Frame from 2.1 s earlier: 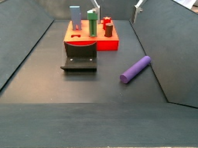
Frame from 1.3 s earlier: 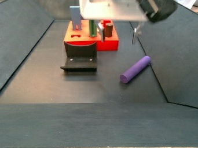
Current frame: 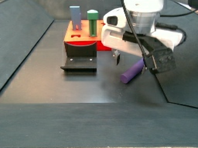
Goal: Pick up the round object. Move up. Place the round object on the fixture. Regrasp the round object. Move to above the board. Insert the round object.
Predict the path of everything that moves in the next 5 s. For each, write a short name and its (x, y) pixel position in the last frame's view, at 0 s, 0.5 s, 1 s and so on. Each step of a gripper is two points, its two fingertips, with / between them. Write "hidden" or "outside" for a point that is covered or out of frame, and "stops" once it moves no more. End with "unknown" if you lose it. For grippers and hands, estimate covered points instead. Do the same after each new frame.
purple cylinder: (136, 70) (136, 70) (134, 70) (134, 70) (133, 67) (133, 63) (134, 55) (137, 45) (140, 35) (141, 22) (122, 23)
red peg board: (91, 35) (91, 35) (91, 35) (91, 35) (91, 35) (91, 35) (109, 30) stops
gripper: (118, 65)/(141, 72) (119, 70)/(141, 79) (119, 72)/(141, 81) (125, 75)/(134, 79) (123, 73)/(133, 77) (123, 70)/(134, 74) (125, 61)/(135, 65) (126, 53)/(137, 57) (128, 41)/(141, 46) (132, 27)/(145, 31) (113, 29)/(126, 32)

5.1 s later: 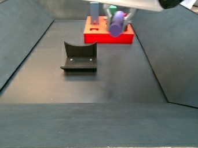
purple cylinder: (117, 23) (102, 25) (87, 22) (81, 15) (79, 12) (80, 23) (81, 36) (81, 46) stops
gripper: (109, 30)/(121, 32) (93, 31)/(105, 33) (80, 29)/(92, 30) (72, 20)/(85, 21) (72, 19)/(85, 19) (74, 30)/(86, 29) (76, 46)/(87, 46) (75, 58)/(85, 58) (67, 55)/(90, 54) (64, 39)/(89, 39) (61, 21)/(87, 20)

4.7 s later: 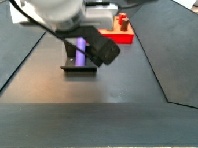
gripper: (63, 33)/(89, 32) (61, 9)/(87, 7) outside outside outside outside outside outside (67, 15)/(91, 13) (69, 33)/(91, 31) (76, 39)/(86, 38)

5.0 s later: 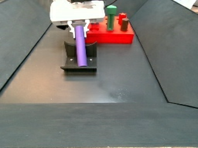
purple cylinder: (81, 46) (81, 33) (80, 13) hidden hidden hidden hidden hidden (109, 0) (109, 3) (109, 5)
gripper: (76, 39)/(86, 38) (75, 26)/(86, 24) (73, 6)/(85, 6) outside outside outside outside outside outside outside outside

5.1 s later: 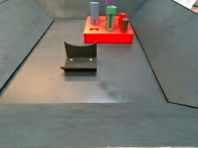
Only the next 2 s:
purple cylinder: (109, 5) (110, 8) (111, 9) (111, 9) (110, 11)
gripper: outside outside outside outside (106, 6)/(113, 7)

